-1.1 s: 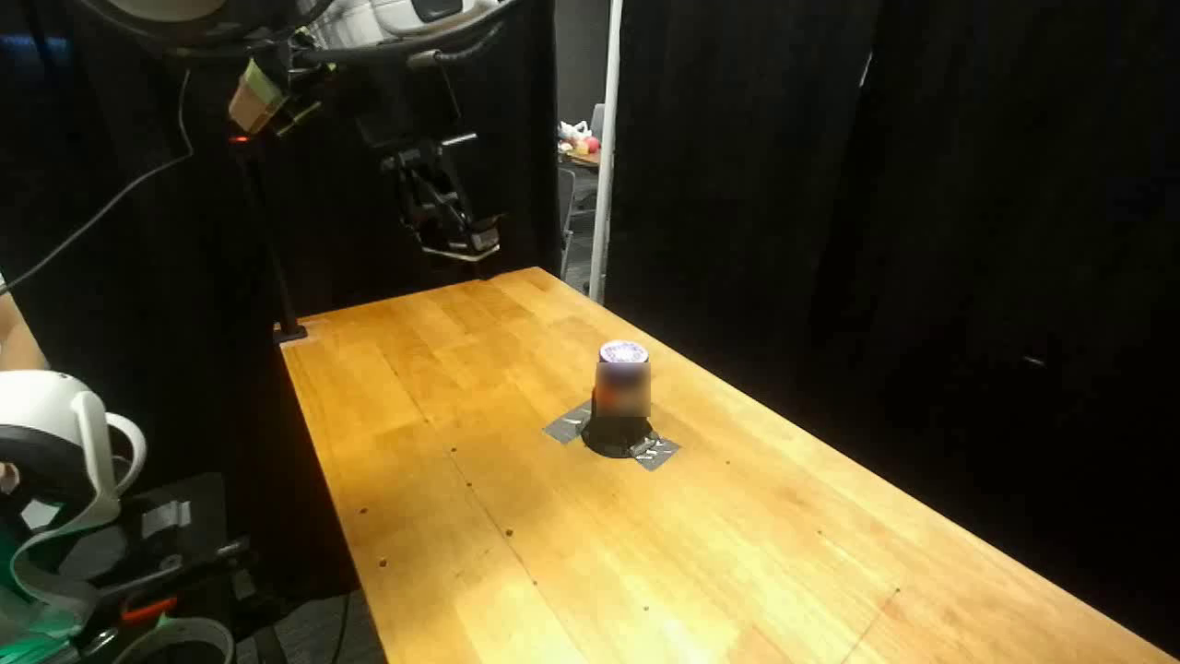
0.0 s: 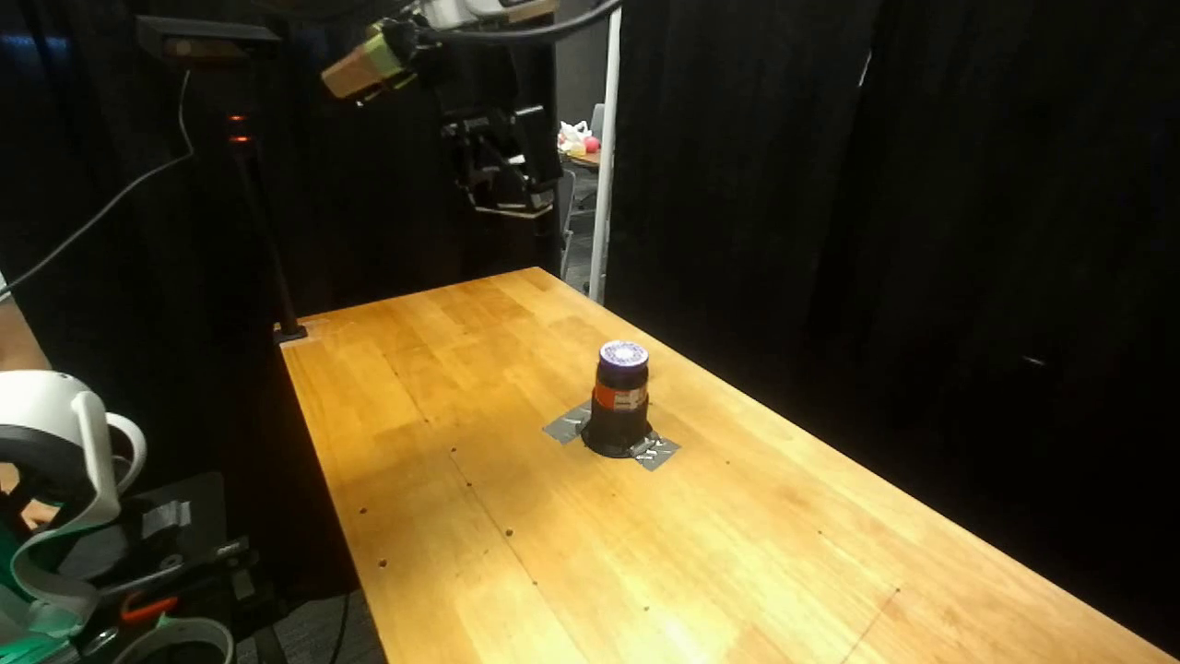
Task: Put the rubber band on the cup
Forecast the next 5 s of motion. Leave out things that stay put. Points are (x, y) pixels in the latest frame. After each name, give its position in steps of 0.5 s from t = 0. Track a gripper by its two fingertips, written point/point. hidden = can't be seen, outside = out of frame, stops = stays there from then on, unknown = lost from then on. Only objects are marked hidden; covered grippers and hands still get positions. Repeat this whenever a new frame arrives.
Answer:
thin pale rubber band: (514, 210) (575, 266) (636, 321) (655, 344) (656, 355) (651, 363) (645, 365) (637, 368) (631, 369) (621, 371) (617, 378)
gripper: (547, 231)/(498, 226) (602, 304)/(557, 284) (657, 342)/(614, 318) (675, 365)/(633, 339) (675, 377)/(635, 350) (667, 387)/(629, 358) (662, 386)/(626, 356) (650, 391)/(616, 357) (647, 392)/(614, 354) (630, 397)/(598, 359) (621, 414)/(587, 377)

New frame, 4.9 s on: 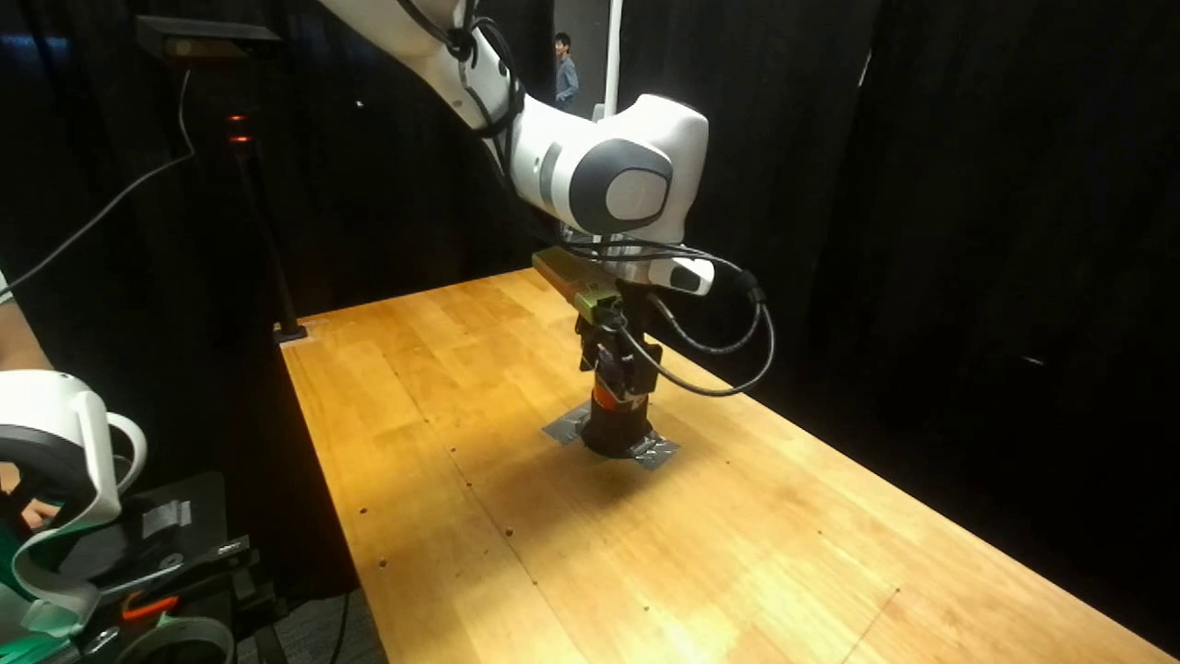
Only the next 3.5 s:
gripper: (620, 410)/(587, 372) (618, 417)/(587, 384) (612, 412)/(600, 400) (611, 405)/(608, 401) (600, 394)/(597, 389) (587, 381)/(584, 376) (593, 376)/(591, 371) (595, 368)/(592, 363)

